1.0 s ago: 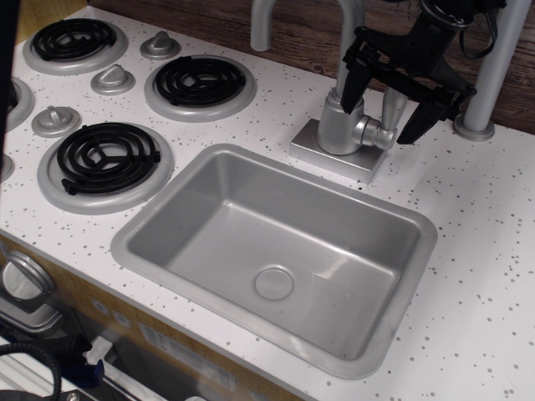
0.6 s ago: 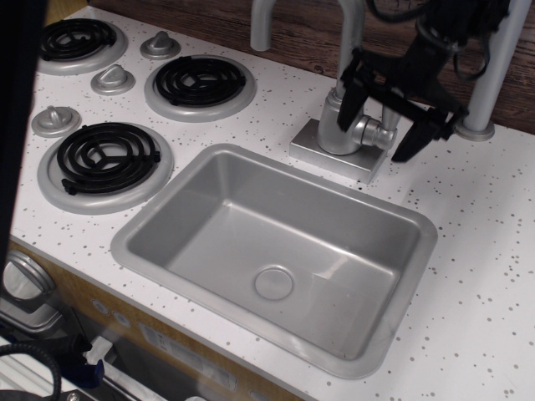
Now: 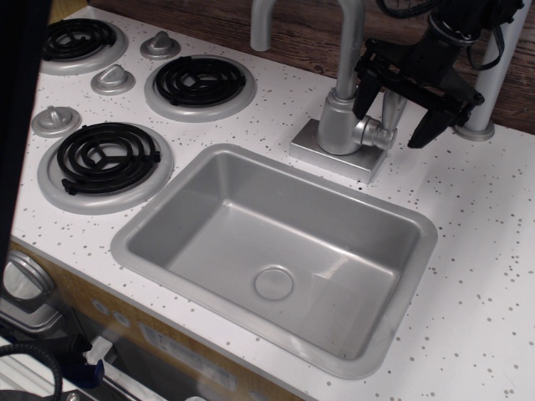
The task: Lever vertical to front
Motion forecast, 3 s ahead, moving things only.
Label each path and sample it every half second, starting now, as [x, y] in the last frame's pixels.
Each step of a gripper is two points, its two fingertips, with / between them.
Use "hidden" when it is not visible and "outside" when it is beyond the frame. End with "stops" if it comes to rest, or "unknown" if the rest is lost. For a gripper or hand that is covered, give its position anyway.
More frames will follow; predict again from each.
silver faucet lever: [390, 116] [390, 116] [390, 116] [387, 120] [380, 134] [376, 146] [374, 153]
black robot gripper: [359, 118]/[412, 146] [370, 100]/[420, 129] [374, 102]/[405, 120] [372, 110]/[399, 125] [358, 140]/[386, 154] [346, 162]/[381, 177] [334, 170]/[379, 189]

